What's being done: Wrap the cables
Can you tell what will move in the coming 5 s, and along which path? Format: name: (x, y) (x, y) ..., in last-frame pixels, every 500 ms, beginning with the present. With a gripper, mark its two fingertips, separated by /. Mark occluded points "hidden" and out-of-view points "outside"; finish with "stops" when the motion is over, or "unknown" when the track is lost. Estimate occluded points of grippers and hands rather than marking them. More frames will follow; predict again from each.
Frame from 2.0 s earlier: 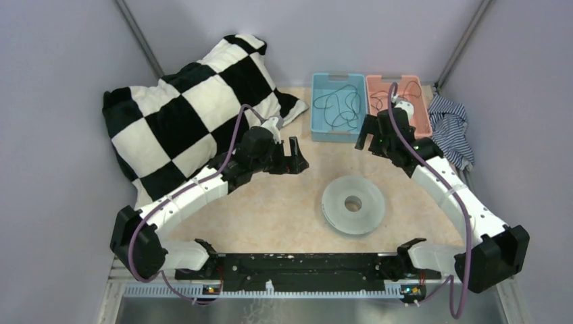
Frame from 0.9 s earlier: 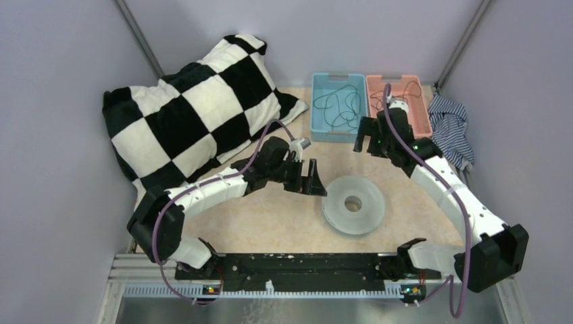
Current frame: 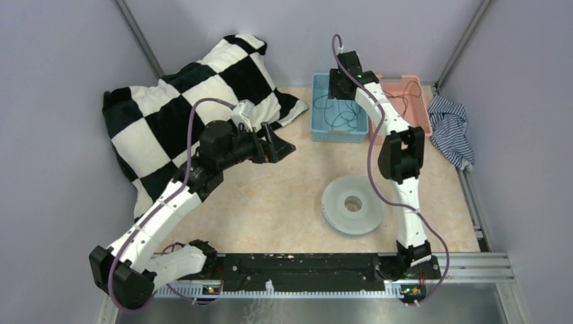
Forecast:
thin dark green cable: (339, 108) (339, 108) (339, 108) (341, 110) (349, 87) (367, 98) (394, 97) (399, 131) (388, 150) (381, 151) (381, 150)
robot's left gripper: (276, 147)/(295, 147) (270, 150)/(291, 148) (268, 152)/(289, 150) (272, 156)/(292, 155) (286, 133)/(304, 137) (310, 126)/(321, 133) (332, 128)/(343, 141) (329, 152)/(342, 166) (345, 149)/(356, 164) (353, 180)/(368, 195) (362, 180)/(374, 197)
robot's right gripper: (332, 97)/(344, 98) (333, 105)/(344, 106) (331, 105)/(339, 107) (337, 99)/(337, 99) (362, 35)/(362, 35) (395, 23)/(395, 23) (429, 10)/(429, 10) (413, 65)/(413, 65) (399, 95)/(400, 95) (396, 85)/(396, 85) (396, 82)/(397, 82)

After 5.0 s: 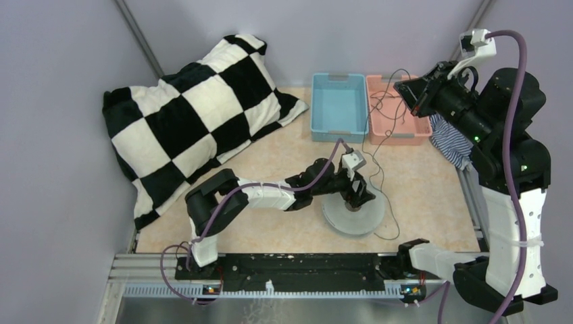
thin dark green cable: (381, 149) (382, 150) (379, 153) (371, 157) (359, 155) (354, 154) (352, 153) (357, 154) (373, 158) (380, 159) (381, 159)
robot's left gripper: (364, 179)/(375, 196) (380, 180)/(380, 180) (371, 169)/(371, 169) (348, 120)/(348, 120) (351, 124)/(351, 124) (351, 125)/(351, 125) (352, 125)/(352, 125) (343, 112)/(358, 114) (304, 126)/(326, 132) (300, 185)/(317, 187) (320, 193)/(330, 190)
robot's right gripper: (396, 82)/(397, 82) (395, 85)/(396, 85) (419, 95)/(419, 95) (394, 137)/(425, 143) (360, 173)/(383, 173) (353, 167)/(374, 165) (351, 162)/(358, 161) (349, 166)/(349, 166) (402, 138)/(402, 139) (425, 133)/(425, 133) (422, 130)/(423, 130)

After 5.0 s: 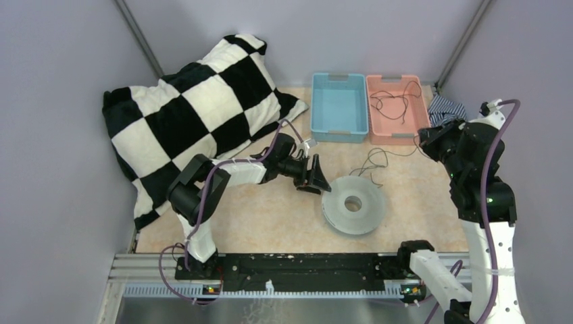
grey plastic spool: (354, 205) (355, 205) (345, 196) (312, 171) (302, 164) (307, 164) (308, 167) (309, 168) (307, 171) (309, 167) (316, 156)
robot's left gripper: (322, 193)/(331, 190) (333, 194)/(337, 191) (339, 185)/(339, 185) (314, 137)/(314, 137) (307, 166)/(307, 166) (314, 167)/(314, 167) (317, 168)/(318, 168) (313, 164)/(325, 170) (316, 162)/(327, 168) (317, 166)/(317, 166) (315, 153)/(315, 153)
robot's right gripper: (422, 129)/(423, 130) (420, 127)/(421, 127) (421, 127)/(421, 128) (396, 137)/(397, 137) (391, 136)/(391, 136) stops

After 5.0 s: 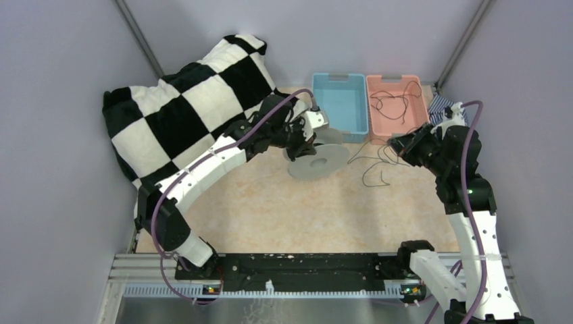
thin dark green cable: (377, 160) (377, 160) (377, 160) (374, 159) (369, 154) (364, 151) stops
grey plastic spool: (317, 155) (319, 162) (319, 163) (320, 163) (322, 163) (324, 163) (326, 162) (328, 162) (331, 161) (333, 161) (336, 161)
robot's left gripper: (316, 153)/(316, 153) (318, 159)/(319, 164) (319, 145)/(324, 162) (325, 122)/(333, 141) (329, 127)/(339, 142) (330, 126)/(336, 137) (335, 127)/(339, 134) (336, 127)/(337, 129) (335, 127)/(337, 130) (334, 132)/(336, 134) (332, 132)/(335, 135)
robot's right gripper: (390, 140)/(391, 140) (391, 140)/(391, 140) (390, 140)/(390, 140) (377, 128)/(377, 129) (357, 109)/(357, 109) (347, 97)/(347, 97) (342, 98)/(342, 98) (337, 103)/(337, 103) stops

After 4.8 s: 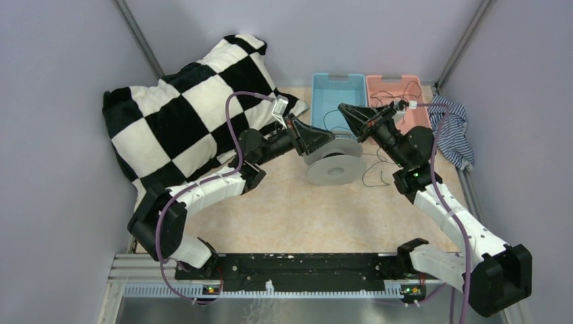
grey plastic spool: (335, 161) (339, 161) (343, 160) (347, 160) (354, 160) (357, 160) (355, 160) (347, 162) (345, 163) (345, 160) (341, 167)
robot's left gripper: (333, 133)/(335, 135) (333, 132)/(334, 134) (335, 132)/(335, 132) (344, 127)/(344, 127) (337, 136)/(337, 136) (336, 137)/(336, 137) (331, 144)/(331, 144) (328, 152)/(328, 152) (334, 158)/(334, 158) (331, 160)/(331, 160) (328, 151)/(328, 151)
robot's right gripper: (340, 105)/(340, 105) (340, 105)/(339, 105) (341, 110)/(340, 111) (357, 119)/(363, 137) (364, 151)/(375, 172) (360, 148)/(369, 165) (362, 155)/(364, 159) (357, 160)/(360, 163) (353, 161)/(356, 164) (353, 166)/(355, 167) (356, 169)/(357, 170)

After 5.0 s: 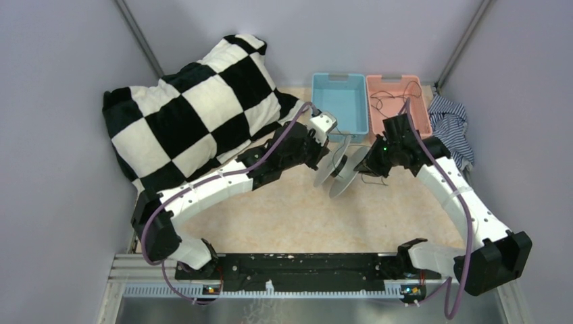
grey plastic spool: (341, 167) (341, 166) (340, 165) (340, 164) (338, 164) (338, 164) (337, 163) (334, 164) (329, 167) (313, 166) (303, 165)
robot's left gripper: (328, 151)/(328, 151) (321, 155)/(331, 165) (315, 153)/(334, 172) (318, 155)/(339, 173) (316, 157)/(336, 172) (318, 155)/(338, 169) (322, 158)/(333, 165) (324, 160)/(326, 162) (321, 165)/(321, 165) (308, 159)/(308, 159) (286, 141)/(286, 141)
robot's right gripper: (356, 169)/(357, 170) (354, 169)/(355, 170) (352, 168)/(353, 169) (351, 168)/(351, 168) (350, 167)/(350, 168) (349, 167)/(349, 168) (348, 167)/(349, 167) (347, 167)/(348, 168) (340, 157)/(358, 174) (356, 149)/(377, 152) (350, 149)/(372, 149)

